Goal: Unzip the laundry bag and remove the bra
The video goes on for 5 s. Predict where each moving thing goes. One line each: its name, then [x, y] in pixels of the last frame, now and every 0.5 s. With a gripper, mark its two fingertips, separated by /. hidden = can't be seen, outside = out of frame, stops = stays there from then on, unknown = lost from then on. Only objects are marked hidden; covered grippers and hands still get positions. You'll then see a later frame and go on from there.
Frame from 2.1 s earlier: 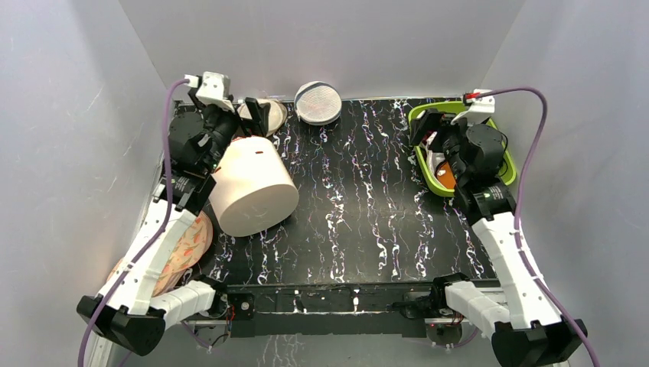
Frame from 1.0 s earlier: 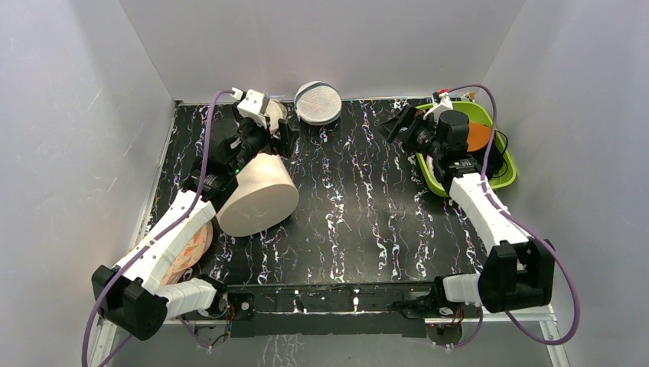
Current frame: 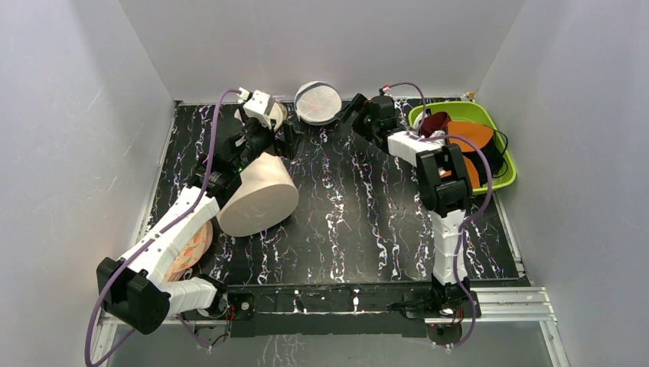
white mesh laundry bag: [318, 103] [320, 108] [326, 123] [345, 160] [354, 194] [361, 200] [363, 200] [363, 199] [362, 191] [356, 191] [356, 191]
robot's left gripper: [277, 121]/[304, 133] [281, 124]/[308, 136] [283, 126]/[309, 138] [284, 126]/[310, 138] [297, 131]/[320, 146] [330, 170]/[340, 189] [352, 208]/[353, 231] [353, 212]/[353, 224] [359, 199]/[359, 199] [355, 196]/[355, 196] [355, 196]/[355, 196]
robot's right gripper: [336, 114]/[352, 127] [327, 107]/[336, 119] [333, 130]/[334, 131] [366, 176]/[367, 177] [365, 200]/[367, 200] [375, 176]/[396, 181] [386, 166]/[409, 169] [385, 169]/[407, 172] [383, 183]/[398, 183] [369, 196]/[374, 194] [368, 193]/[371, 192]

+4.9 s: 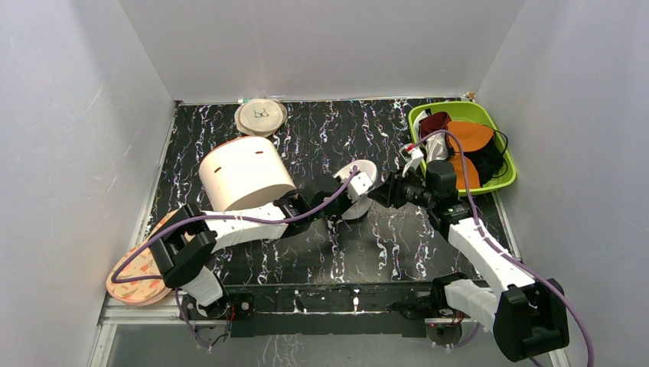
white mesh laundry bag: [356, 191] [356, 191] [356, 191] [355, 191] [354, 192] [354, 192] [354, 193] [354, 193] [353, 194] [345, 201] [344, 202]
robot's right gripper: [369, 193]/[372, 192] [367, 194]/[370, 193] [367, 193]/[369, 192] [366, 193]/[368, 192] [370, 190]/[370, 190] [367, 196]/[370, 193] [363, 201]/[366, 198] [365, 197]/[366, 196] [373, 191]/[373, 191] [369, 193]/[369, 193] [360, 201]/[360, 201]

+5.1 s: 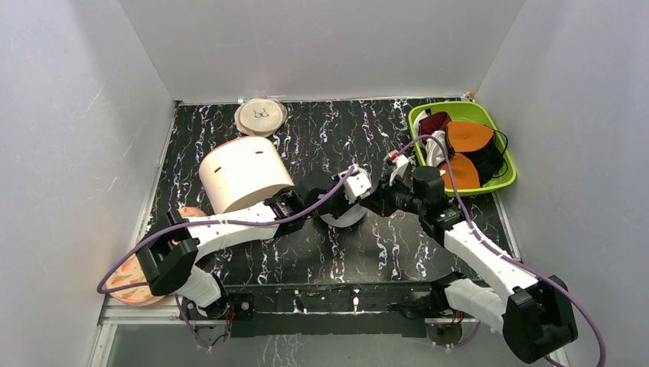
robot's right gripper: [360, 202]/[360, 202] [362, 198]/[362, 198] [371, 190]/[371, 190] [366, 194]/[366, 194] [358, 201]/[358, 201] [359, 200]/[359, 200] [366, 195]/[366, 195] [367, 196]/[367, 196] [359, 200]/[359, 200] [360, 201]/[360, 201] [368, 195]/[368, 195]

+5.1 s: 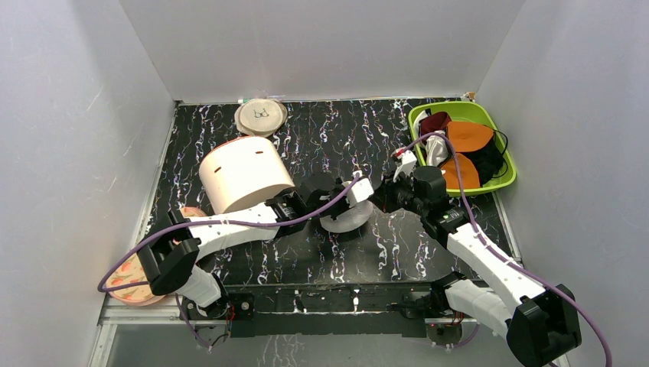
robot's left gripper: [353, 197]/[353, 197] [353, 195]/[354, 196] [354, 192]/[360, 212] [351, 191]/[355, 200] [355, 199]/[355, 199] [355, 198]/[355, 198] [354, 194]/[361, 215] [356, 190]/[366, 212] [356, 194]/[370, 211] [358, 201]/[359, 202] [347, 200]/[347, 200]

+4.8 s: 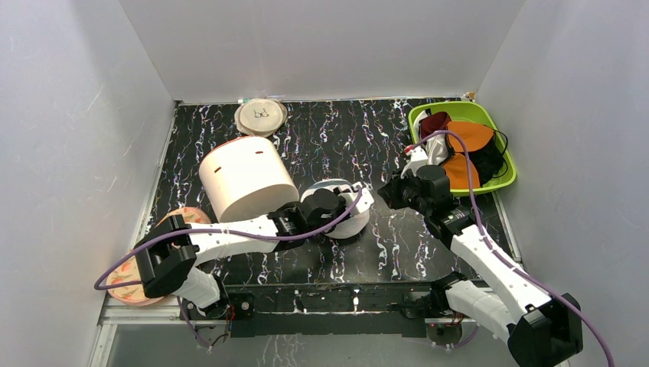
white mesh laundry bag: [337, 209] [339, 214] [343, 219] [344, 221] stops
robot's left gripper: [347, 199]/[347, 199] [347, 209]/[347, 209] [350, 212]/[350, 212] [351, 215]/[351, 215] [351, 218]/[351, 218] [351, 218]/[351, 218] [351, 219]/[351, 219] [351, 219]/[351, 219] [351, 219]/[351, 219] [351, 220]/[351, 220] [353, 208]/[356, 223]
robot's right gripper: [378, 190]/[378, 190] [359, 197]/[362, 195] [362, 209]/[365, 204] [360, 212]/[361, 211] [360, 204]/[362, 201] [358, 212]/[360, 208] [359, 213]/[363, 208] [358, 220]/[360, 217] [359, 219]/[359, 218] [361, 216]/[361, 216] [366, 208]/[366, 208]

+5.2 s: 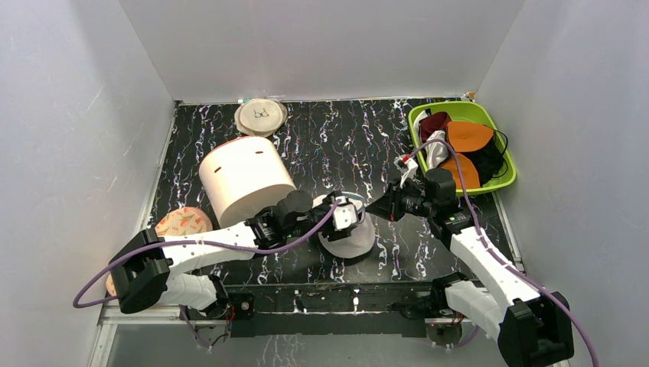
white mesh laundry bag: [345, 225] [344, 231] [344, 227] [346, 222] [346, 218] [344, 219] [344, 215] [345, 213] [345, 207] stops
robot's left gripper: [353, 206]/[357, 225] [359, 197]/[367, 225] [352, 200]/[353, 202] [349, 199]/[349, 199] [347, 196]/[351, 204] [350, 194]/[359, 213] [349, 198]/[351, 202] [347, 194]/[347, 194] [344, 194]/[346, 197] [343, 189]/[353, 210] [346, 195]/[347, 198]
robot's right gripper: [366, 208]/[366, 208] [358, 212]/[358, 212] [360, 206]/[360, 206] [363, 200]/[363, 200] [364, 197]/[364, 197] [357, 201]/[357, 201] [357, 200]/[357, 200] [363, 195]/[363, 195] [364, 194]/[364, 194] [357, 198]/[357, 198] [355, 198]/[355, 198]

